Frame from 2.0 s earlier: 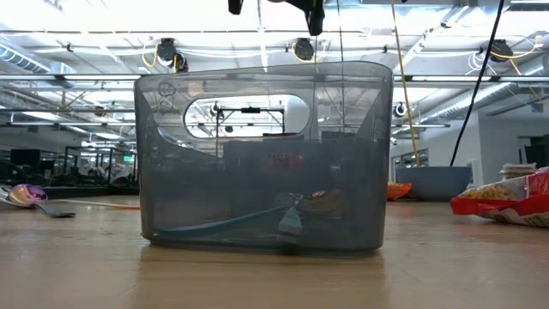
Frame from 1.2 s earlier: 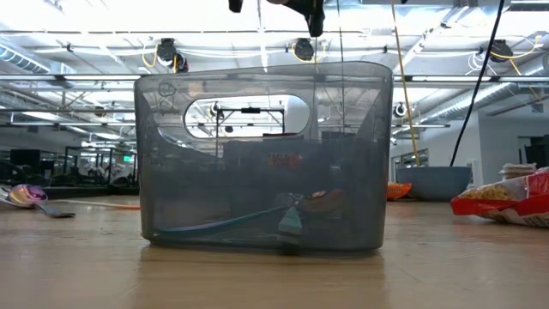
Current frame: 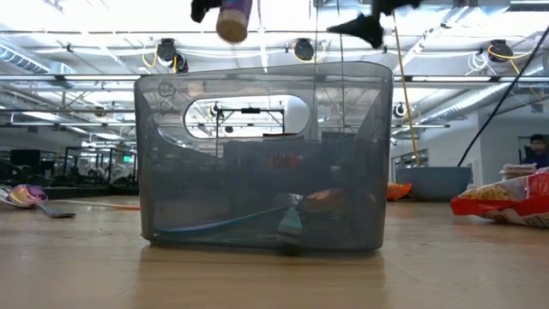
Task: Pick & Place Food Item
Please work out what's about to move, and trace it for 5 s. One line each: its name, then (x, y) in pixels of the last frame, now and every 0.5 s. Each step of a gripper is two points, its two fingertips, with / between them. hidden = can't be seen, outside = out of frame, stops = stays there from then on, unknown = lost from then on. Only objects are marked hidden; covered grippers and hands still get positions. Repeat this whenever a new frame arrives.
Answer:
small bottle with purple label: (235, 13) (244, 33) (241, 64) (254, 93) (264, 125) (262, 154) hidden hidden hidden hidden hidden
robot's left gripper: (254, 1)/outside (260, 27)/(268, 6) (247, 60)/(257, 40) (252, 87)/(267, 71) (267, 108)/(285, 97) (258, 137)/(277, 130) (249, 142)/(269, 137) (250, 149)/(269, 145) (251, 151)/(272, 145) (255, 155)/(278, 149) (261, 156)/(286, 147)
robot's right gripper: outside/(331, 27) (354, 19)/(355, 58) (356, 17)/(356, 58) (355, 22)/(354, 60) (359, 37)/(358, 72) (361, 46)/(361, 81) (362, 50)/(363, 85) stops

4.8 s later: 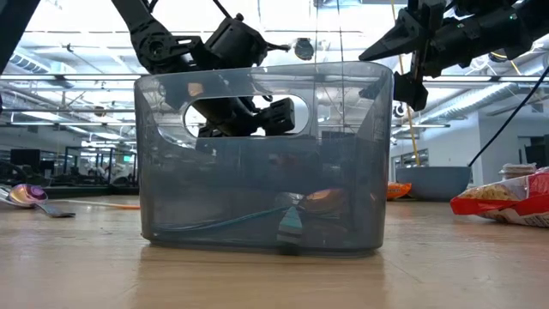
robot's left gripper: (257, 157)/(282, 149) (268, 148)/(292, 140) (269, 139)/(293, 130) (269, 88)/(288, 70) (270, 28)/outside (277, 17)/outside outside outside outside outside outside
robot's right gripper: (363, 55)/(364, 88) (364, 53)/(364, 87) (364, 53)/(364, 87) (361, 58)/(364, 89) (358, 54)/(360, 85) (349, 53)/(354, 84) (348, 39)/(351, 76) (349, 42)/(352, 76) (352, 52)/(353, 68) (353, 50)/(353, 66) (349, 50)/(351, 78)

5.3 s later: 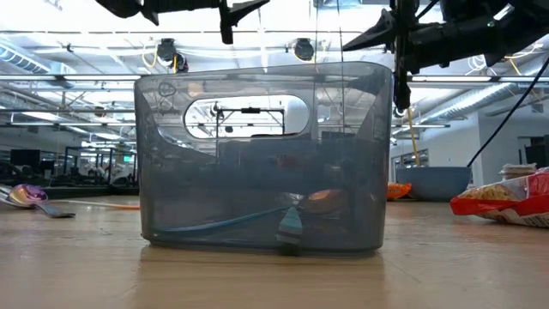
robot's left gripper: outside outside outside outside (231, 10)/outside (156, 65)/(162, 43) (100, 117)/(98, 105) (92, 171)/(81, 167) (93, 203)/(75, 206) (83, 214)/(66, 217) (72, 212)/(71, 212)
robot's right gripper: (346, 44)/(348, 78) (345, 28)/(345, 62) (345, 14)/(344, 50) outside/(345, 25) outside outside/(346, 18) (344, 16)/(340, 36) (341, 18)/(339, 38) (340, 17)/(340, 38) (339, 14)/(338, 36) (337, 12)/(337, 34)

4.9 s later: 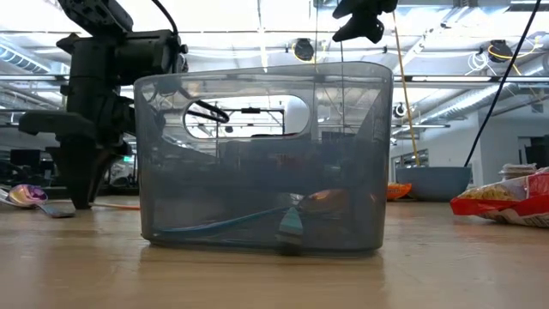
white and orange plastic spoon: (81, 203) (91, 169) (134, 116) (173, 45) hidden hidden hidden hidden (180, 0) (214, 12) (252, 5)
iridescent metal spoon: (36, 200) (59, 175) (107, 205) (112, 207) stops
robot's left gripper: (73, 216)/(69, 216) (92, 168)/(91, 168) (127, 117)/(127, 117) (179, 47)/(179, 46) outside outside outside outside outside outside outside
robot's right gripper: (338, 13)/(338, 35) (335, 11)/(335, 32) (336, 9)/(336, 31) outside outside outside outside outside outside outside outside

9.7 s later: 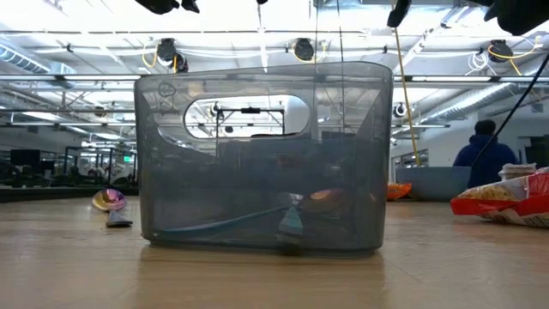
white and orange plastic spoon: hidden hidden hidden (244, 23) (252, 46) (246, 80) (226, 111) (208, 135) (209, 176) (216, 195) (247, 197)
robot's left gripper: outside outside outside outside (312, 4)/(313, 3) (319, 56)/(320, 55) (314, 83)/(316, 82) (310, 85)/(311, 84) (312, 114)/(314, 113) (316, 142)/(318, 141) (330, 138)/(334, 134)

